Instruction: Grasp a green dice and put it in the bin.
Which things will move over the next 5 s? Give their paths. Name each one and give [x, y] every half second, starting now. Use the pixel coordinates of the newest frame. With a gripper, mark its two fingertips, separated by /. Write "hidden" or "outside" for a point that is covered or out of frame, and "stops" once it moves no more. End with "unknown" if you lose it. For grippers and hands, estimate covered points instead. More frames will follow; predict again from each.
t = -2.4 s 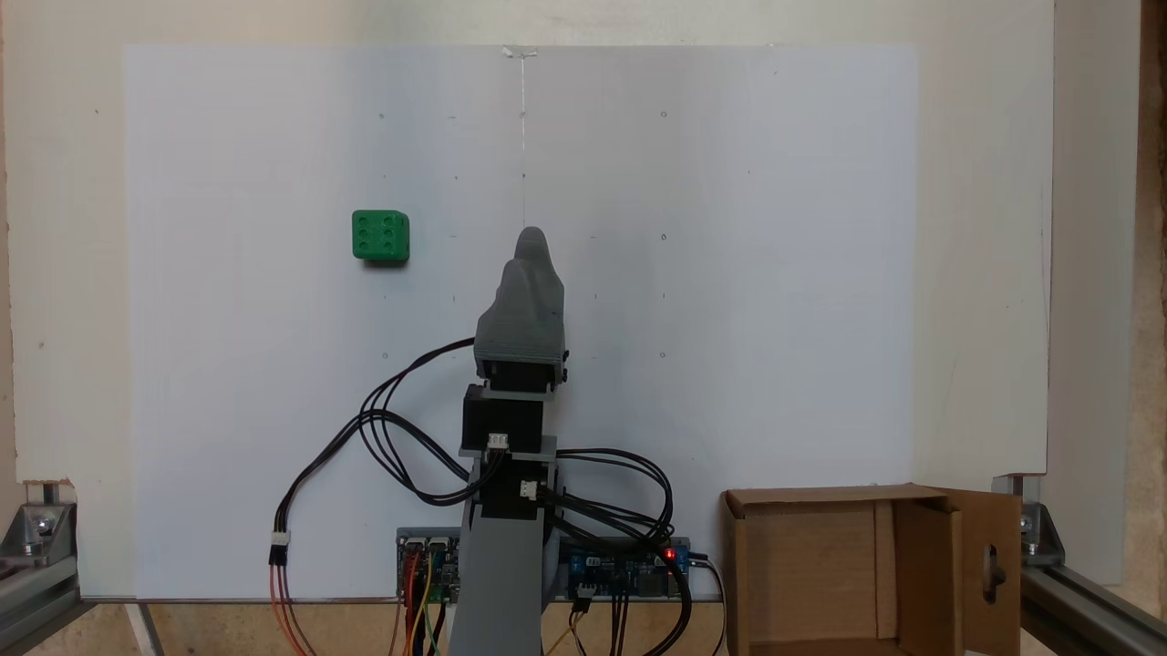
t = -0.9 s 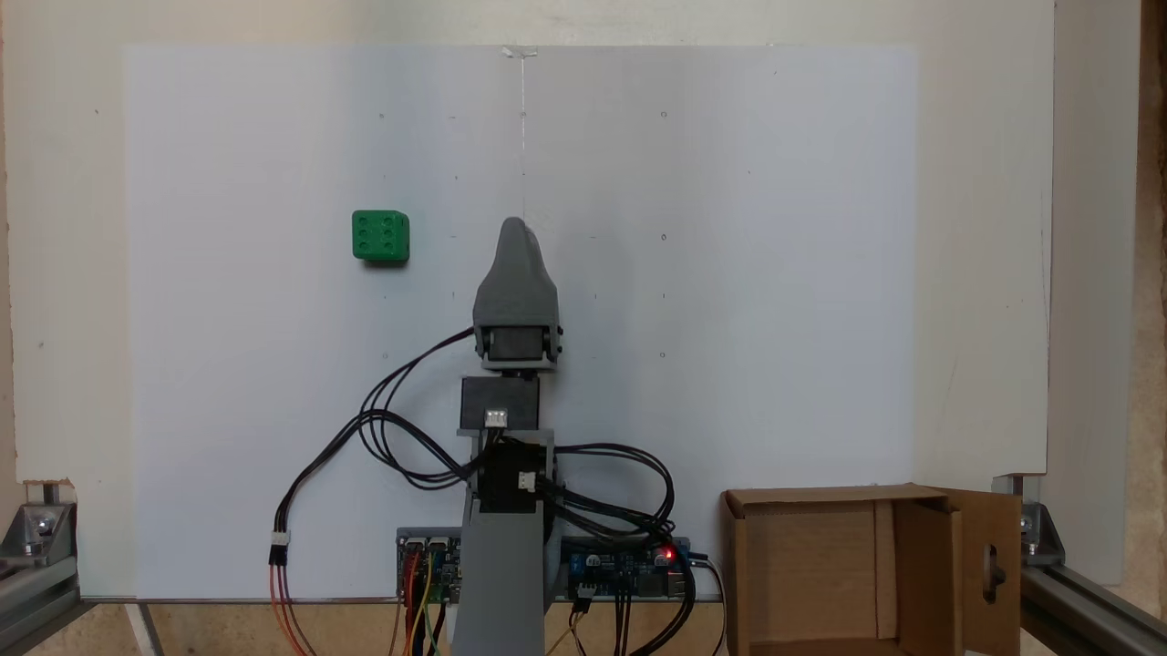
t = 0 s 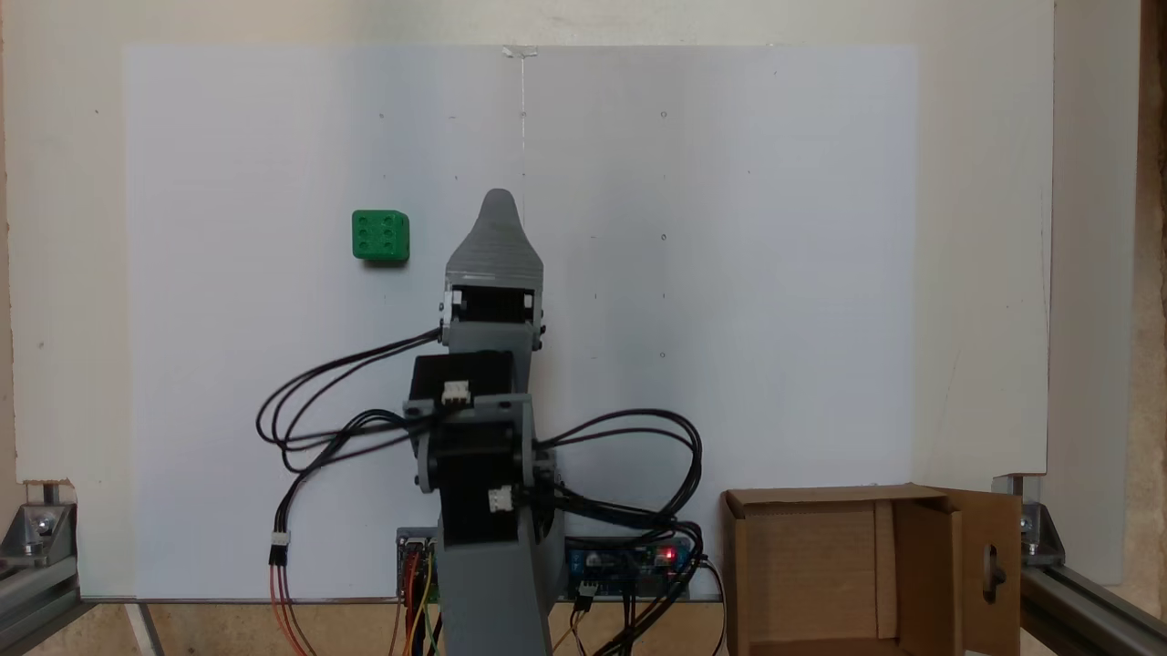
gripper: [493, 183]/[487, 254] [459, 243]/[450, 323] [379, 200]/[377, 283] [355, 186]/[354, 269] [362, 185]/[356, 266] [368, 189]/[362, 268] [362, 188]/[358, 264] [364, 181]/[360, 256] [375, 182]/[368, 254] [376, 176]/[368, 248] [383, 183]/[376, 253]

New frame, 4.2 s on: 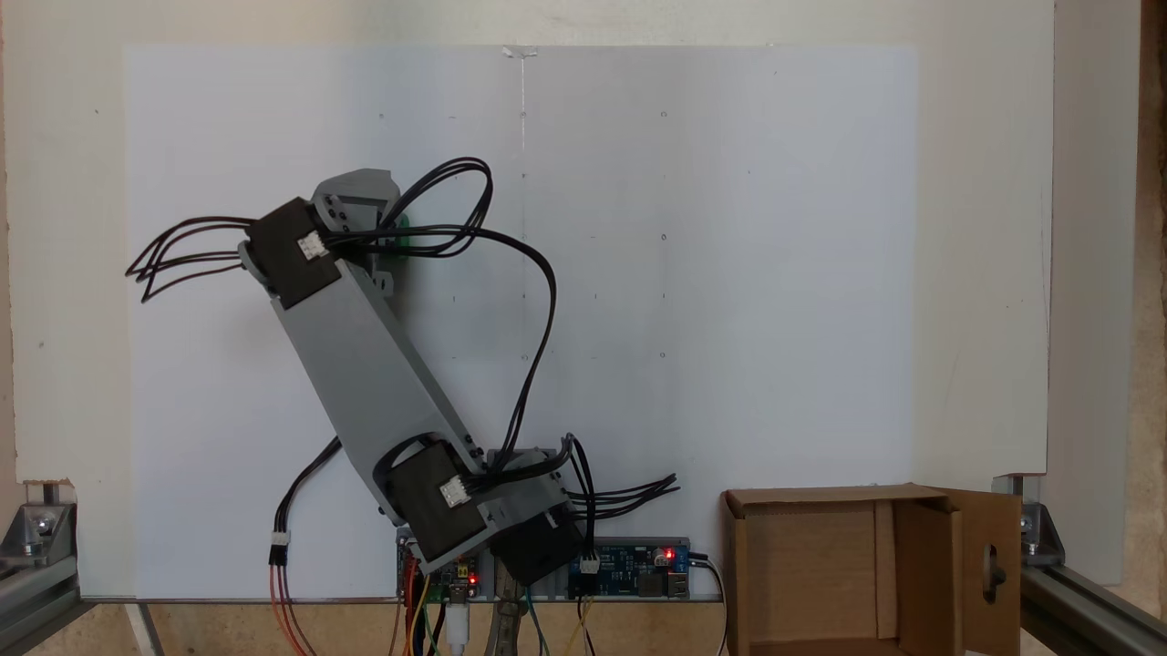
gripper: [376, 179]/[369, 251] [377, 177]/[370, 249] [387, 187]/[379, 257] [389, 189]/[382, 258] [389, 191]/[382, 258] [390, 190]/[383, 256] [390, 194]/[383, 256] [388, 203]/[383, 254] [389, 206]/[384, 253] [389, 217]/[384, 250] [404, 220]/[395, 258]

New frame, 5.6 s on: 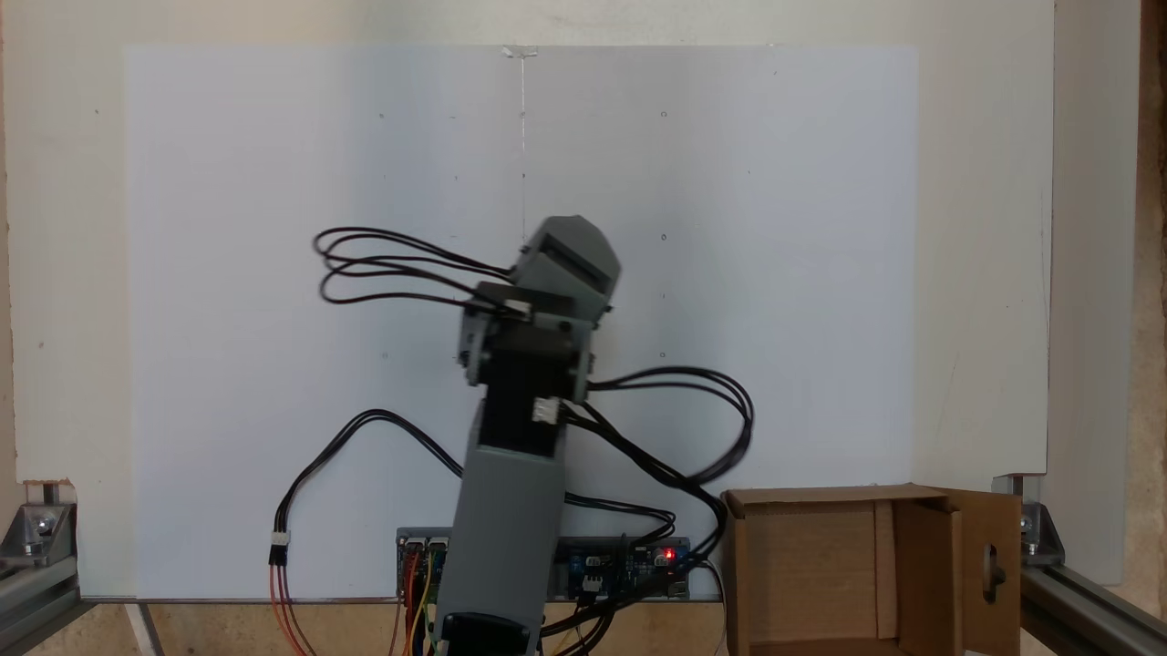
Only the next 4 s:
green dice: hidden [770, 395] [830, 519] [845, 543] stops
gripper: [566, 217]/[541, 249] [808, 364]/[770, 379] [884, 542]/[843, 545] [922, 548]/[843, 555] [964, 432]/[870, 443] [600, 86]/[584, 160] [459, 132]/[473, 183] [483, 177]/[491, 196] [513, 240]/[518, 223]

